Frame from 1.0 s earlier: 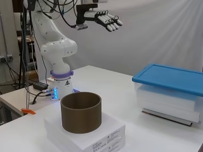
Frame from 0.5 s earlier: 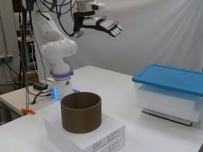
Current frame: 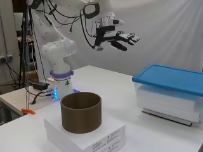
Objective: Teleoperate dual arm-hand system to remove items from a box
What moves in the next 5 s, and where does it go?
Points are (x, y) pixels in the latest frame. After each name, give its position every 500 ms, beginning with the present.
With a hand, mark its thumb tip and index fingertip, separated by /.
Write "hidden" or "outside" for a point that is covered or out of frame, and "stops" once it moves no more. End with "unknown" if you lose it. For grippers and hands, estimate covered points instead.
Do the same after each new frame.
blue plastic lid: (175, 79) (176, 79) (176, 78) (186, 53) (194, 56) (163, 65) (125, 49) (131, 65) (141, 81) stops
five-fingered robot hand: (126, 49)/(139, 39) (131, 60)/(147, 53) (136, 71)/(155, 67) (160, 30)/(176, 25) (170, 41)/(186, 36) (153, 48)/(159, 47) (118, 18)/(126, 14) (122, 16)/(140, 14) (139, 27)/(154, 26) (159, 52)/(175, 57) (161, 68)/(176, 75)

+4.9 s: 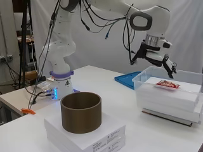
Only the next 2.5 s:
red snack packet: (168, 84) (168, 84) (157, 66) (126, 72) (95, 77) (76, 81)
five-fingered robot hand: (160, 66)/(175, 72) (164, 77)/(182, 84) (159, 63)/(167, 66) (128, 69)/(136, 72) (97, 75)/(106, 77) (79, 79)/(88, 81)

